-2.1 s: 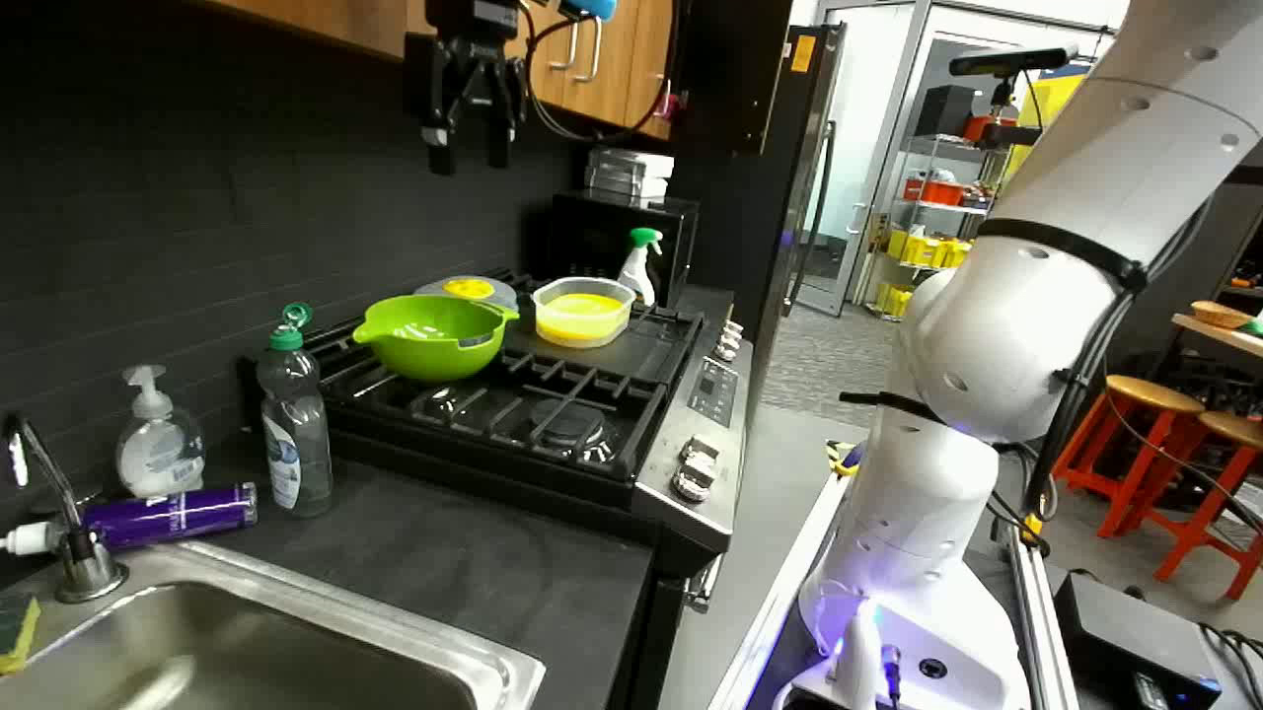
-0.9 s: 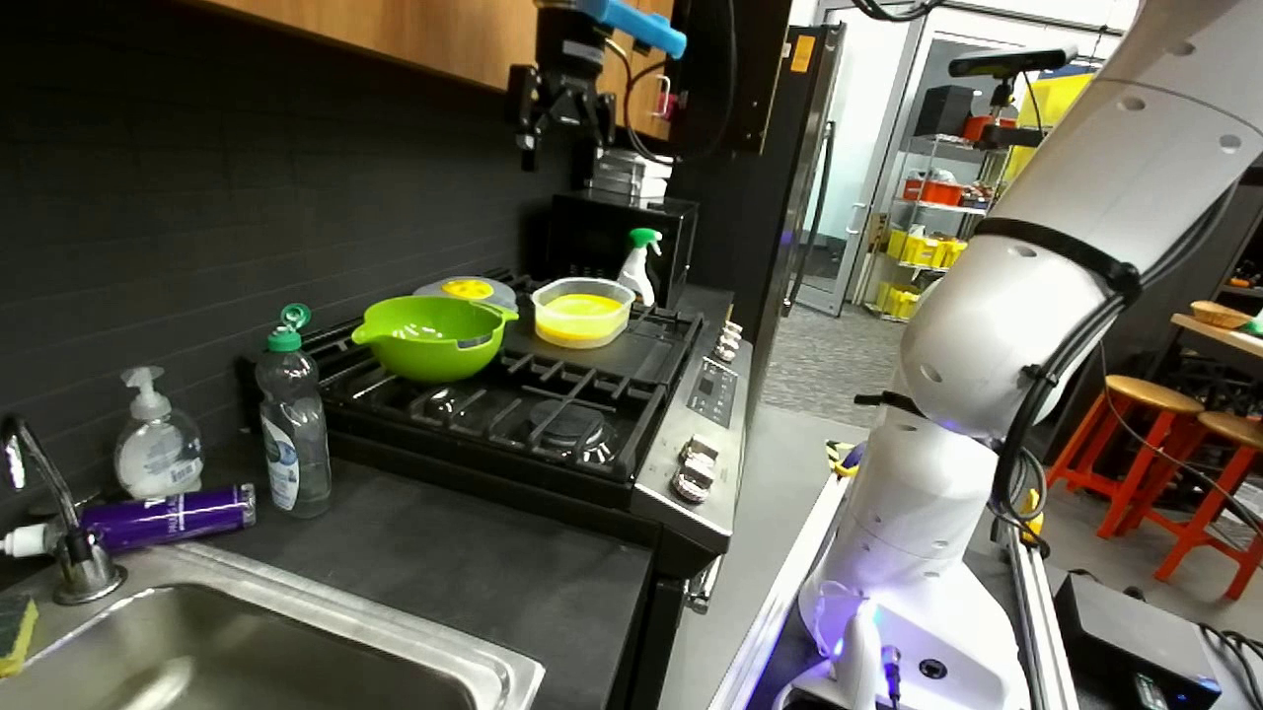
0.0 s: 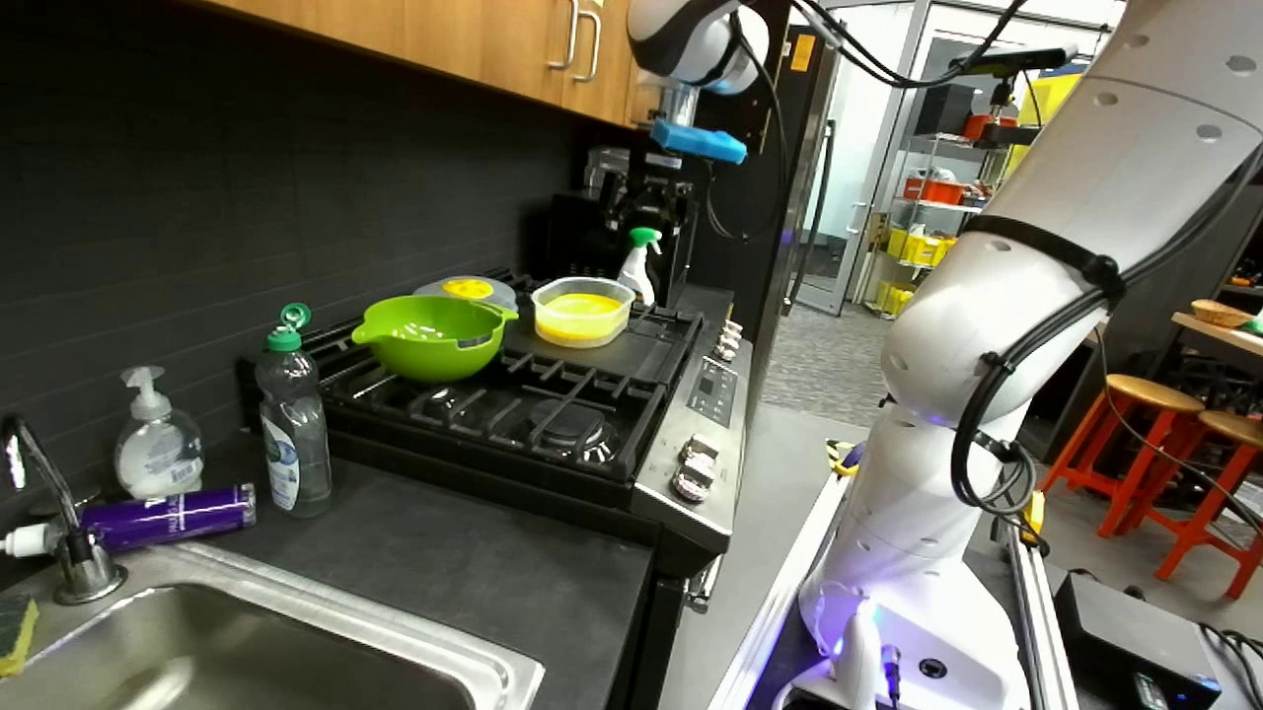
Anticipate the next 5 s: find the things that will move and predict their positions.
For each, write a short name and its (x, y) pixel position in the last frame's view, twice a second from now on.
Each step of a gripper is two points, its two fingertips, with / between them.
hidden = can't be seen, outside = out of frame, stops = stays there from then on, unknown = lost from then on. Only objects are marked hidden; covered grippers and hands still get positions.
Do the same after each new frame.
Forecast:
gripper: (661, 252)/(615, 248) (689, 260)/(645, 256) (746, 283)/(702, 277) (774, 294)/(734, 286) (744, 317)/(707, 307) (771, 338)/(733, 327) (765, 339)/(727, 329) (768, 333)/(735, 332) (804, 329)/(780, 336) (777, 316)/(760, 327) (763, 298)/(757, 315)

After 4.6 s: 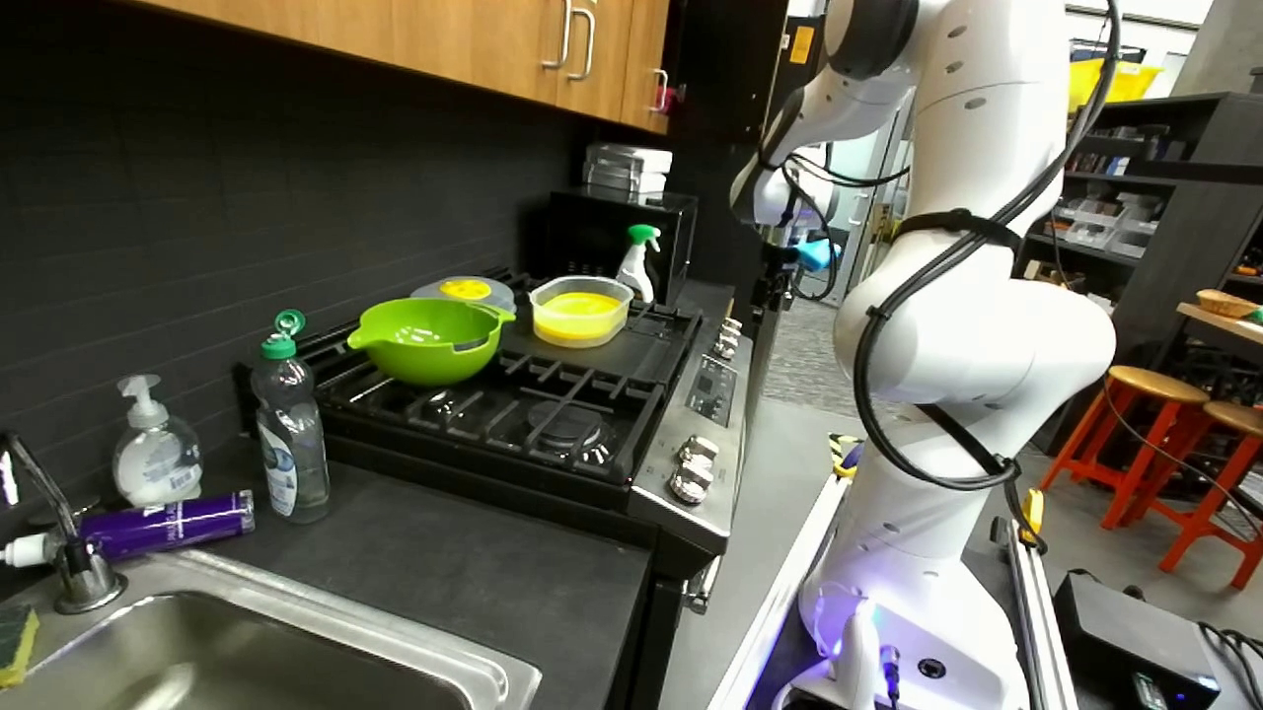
gripper: (771, 311)/(757, 323) (759, 298)/(755, 315) (724, 307)/(726, 329) (735, 330)/(734, 355) (739, 334)/(739, 358) (749, 337)/(747, 357) (740, 326)/(737, 344) (735, 330)/(732, 347) (731, 338)/(728, 354) (730, 339)/(728, 347) (730, 342)/(730, 342)

